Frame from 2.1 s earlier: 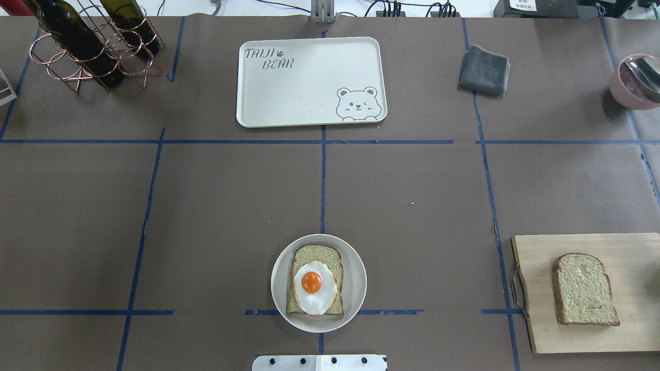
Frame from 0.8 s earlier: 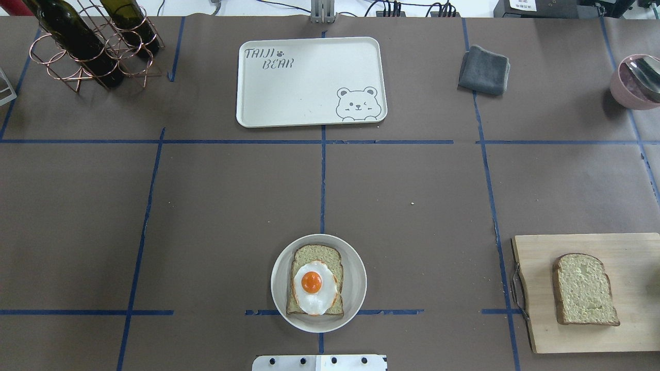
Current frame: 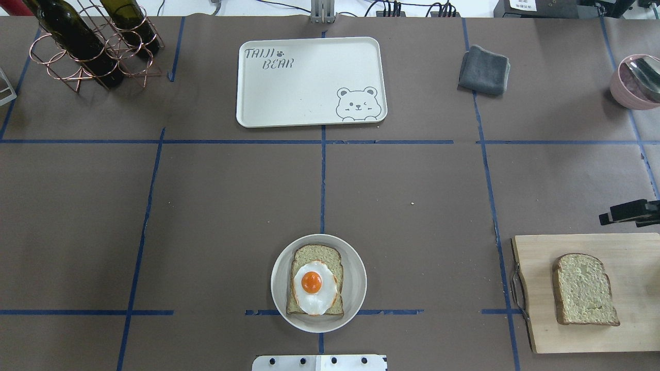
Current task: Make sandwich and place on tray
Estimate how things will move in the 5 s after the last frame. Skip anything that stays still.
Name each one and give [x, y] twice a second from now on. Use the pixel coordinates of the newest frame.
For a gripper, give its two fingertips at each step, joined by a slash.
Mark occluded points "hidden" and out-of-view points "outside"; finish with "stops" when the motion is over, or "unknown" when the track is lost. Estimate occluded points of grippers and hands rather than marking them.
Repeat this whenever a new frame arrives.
plain bread slice: [586, 290] [586, 290] [586, 290] [586, 290] [586, 290] [586, 289] [578, 288] [567, 286] [523, 269] [422, 251] [332, 271]
robot's right gripper: [603, 221]/[637, 222] [583, 258]/[614, 262] [585, 273]/[612, 277] [593, 279]/[616, 282] [596, 281]/[615, 283] [602, 283]/[606, 283] [599, 282]/[603, 282] [594, 280]/[596, 281] [548, 262]/[549, 263] [449, 242]/[451, 243] [361, 263]/[362, 264]

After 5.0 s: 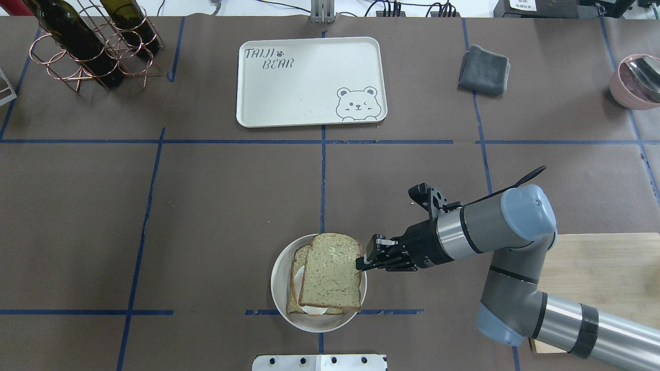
plain bread slice: [332, 271] [317, 277] stops
robot's left gripper: outside outside outside outside outside [32, 164]/[64, 166] [148, 233]/[182, 229] [236, 266]/[258, 260] [259, 276]/[276, 272] [265, 289]/[280, 286] [271, 294]/[283, 291]
robot's right gripper: [361, 263]/[363, 264] [343, 270]/[344, 271] [340, 267]/[342, 268] [333, 260]/[352, 268] [390, 230]/[417, 246] [487, 191]/[512, 211] [538, 189]/[566, 200] [555, 183]/[585, 190] stops

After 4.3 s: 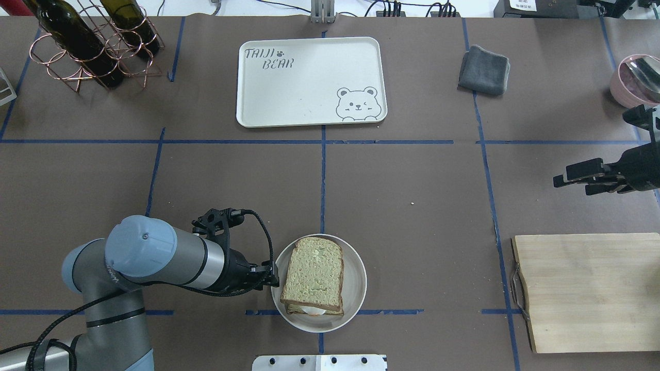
plain bread slice: [313, 274] [313, 274] [313, 274] [313, 274] [313, 273] [326, 265] [337, 219] [348, 174] [343, 108] [326, 77] [321, 67]
round white plate: [319, 282] [319, 282] [319, 282] [319, 282] [320, 282] [330, 274] [341, 228] [352, 182] [347, 119] [330, 86] [325, 76]
bread slice: [316, 280] [316, 280] [316, 280] [316, 280] [316, 280] [327, 272] [339, 228] [351, 185] [346, 122] [328, 89] [323, 80]
fried egg: [315, 288] [315, 288] [315, 288] [315, 288] [315, 288] [326, 279] [339, 234] [353, 188] [349, 122] [331, 88] [326, 79]
robot's left gripper: [264, 286]/[279, 283] [269, 293]/[283, 290] [272, 294]/[283, 292] [272, 294]/[282, 292] [277, 293]/[285, 291] [289, 286]/[291, 285] [311, 270]/[313, 269] [323, 219]/[325, 218] [324, 150]/[325, 149] [311, 117]/[312, 116] [308, 108]/[309, 106]

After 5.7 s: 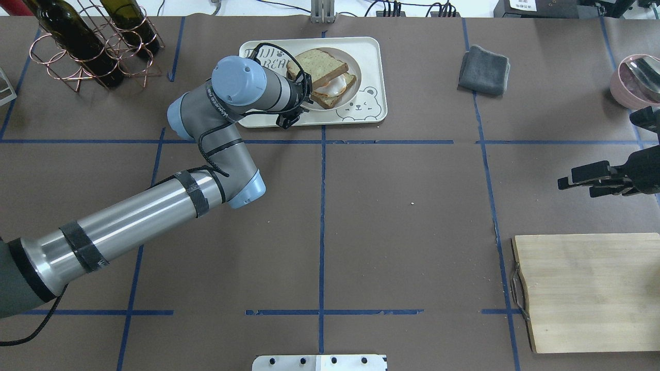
robot's left gripper: [307, 109]/[309, 105] [306, 110]/[309, 103] [285, 125]/[290, 118] [193, 158]/[211, 148] [47, 150]/[83, 152] outside outside outside outside outside outside
robot's right gripper: [559, 185]/[589, 192] [559, 185]/[589, 192] [564, 181]/[594, 188] [613, 162]/[643, 168] outside outside outside outside outside outside outside

